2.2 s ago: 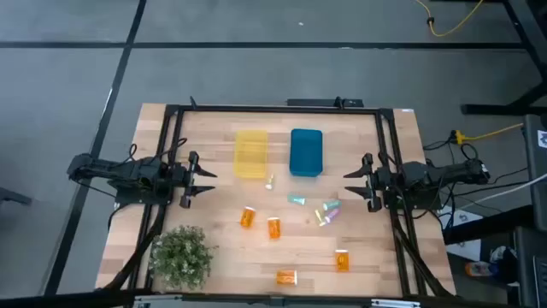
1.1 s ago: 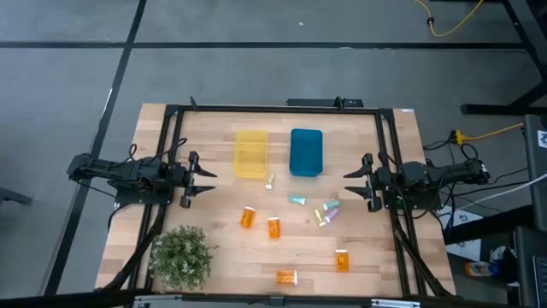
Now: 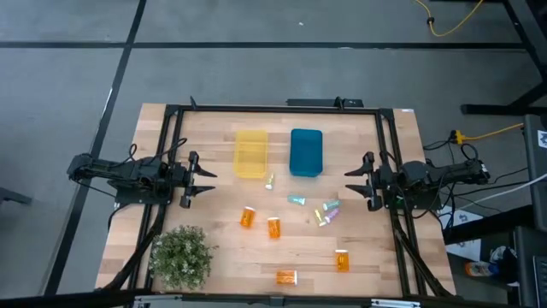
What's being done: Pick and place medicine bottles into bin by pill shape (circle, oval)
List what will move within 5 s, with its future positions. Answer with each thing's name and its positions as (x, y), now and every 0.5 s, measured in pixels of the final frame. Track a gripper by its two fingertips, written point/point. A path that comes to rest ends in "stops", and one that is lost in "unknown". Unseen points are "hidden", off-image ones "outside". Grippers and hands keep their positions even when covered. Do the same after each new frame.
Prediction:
robot's left gripper: (218, 177)/(216, 187) (218, 177)/(216, 187) (218, 177)/(216, 187) (216, 174)/(214, 184) (207, 160)/(205, 170) (215, 154)/(215, 160) (230, 153)/(231, 162) stops
robot's right gripper: (345, 185)/(344, 175) (348, 162)/(351, 152) (349, 159)/(351, 152) (349, 158)/(350, 152) (349, 158)/(351, 152) (354, 154)/(352, 151) (345, 154)/(346, 149) (325, 193)/(329, 186) (329, 208)/(331, 199) (332, 206)/(333, 197) (329, 210)/(330, 201)

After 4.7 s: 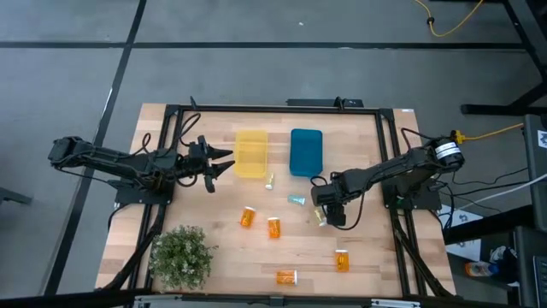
teal medicine bottle: hidden hidden hidden (316, 159) (310, 153) (304, 150) (301, 155) (297, 161) stops
robot's right gripper: (331, 208)/(332, 199) (330, 210)/(331, 203) (323, 199)/(325, 195) (315, 148)/(318, 145) (300, 152)/(303, 149) (298, 153)/(304, 150) (296, 155)/(305, 149) (315, 193)/(321, 187) (333, 216)/(333, 204) (336, 224)/(335, 212) (336, 223)/(336, 212)

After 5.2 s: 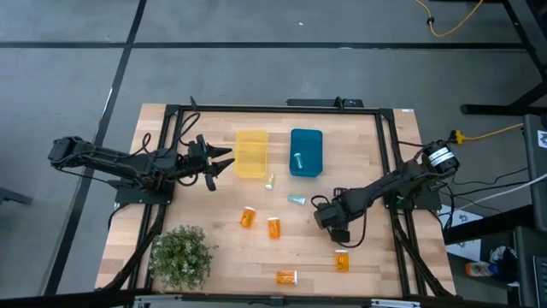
purple medicine bottle: hidden hidden (308, 152) (302, 149) (301, 150) (302, 149) (303, 148) hidden (308, 163) stops
robot's right gripper: (336, 221)/(336, 214) (323, 184)/(326, 181) (302, 149)/(306, 147) (299, 156)/(303, 153) (298, 155)/(302, 152) (299, 154)/(304, 152) (300, 153)/(306, 149) (297, 152)/(310, 145) (300, 185)/(309, 176) (316, 215)/(326, 203) (317, 220)/(328, 208)

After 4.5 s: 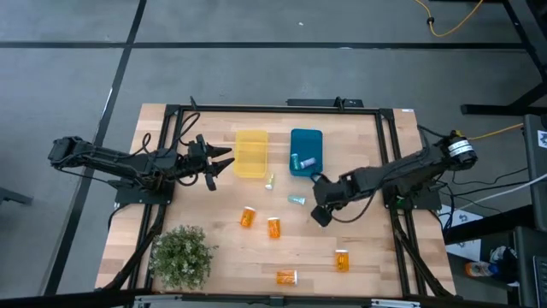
small yellow medicine bottle: hidden hidden hidden hidden (303, 149) hidden hidden hidden hidden (305, 168) (305, 168)
robot's right gripper: (316, 215)/(326, 203) (317, 220)/(328, 208) (323, 216)/(330, 209) (318, 199)/(321, 194) (302, 158)/(307, 154) (300, 154)/(308, 148) (297, 159)/(308, 151) (298, 200)/(299, 187) (296, 211)/(298, 197) (298, 210)/(300, 197) (296, 202)/(298, 197)

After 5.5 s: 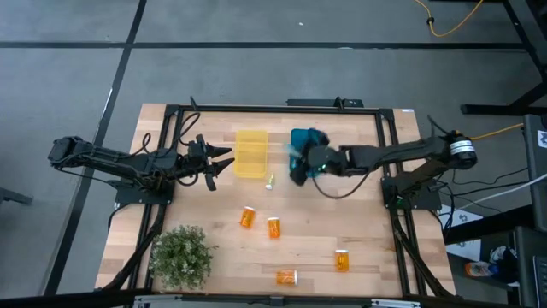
teal medicine bottle: (292, 151) (303, 140) (303, 141) hidden hidden hidden hidden hidden hidden hidden hidden
robot's right gripper: (290, 155)/(293, 150) (303, 147)/(307, 143) (302, 148)/(308, 143) (301, 149)/(309, 142) (286, 163)/(291, 155) (280, 181)/(280, 170) (277, 192)/(275, 181) (275, 189)/(272, 180) (272, 188)/(268, 180) (273, 191)/(268, 183) (277, 189)/(273, 181)

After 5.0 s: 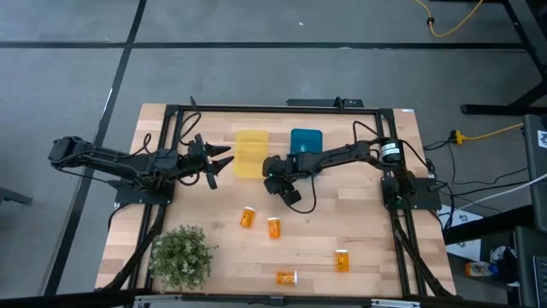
robot's right gripper: (277, 189)/(273, 181) (278, 188)/(276, 180) (269, 186)/(269, 177) (284, 190)/(281, 180) (282, 187)/(280, 177) (283, 190)/(280, 180) (279, 187)/(279, 181) (281, 149)/(283, 143) (307, 140)/(310, 136) (304, 143)/(310, 136) (297, 158)/(302, 149)

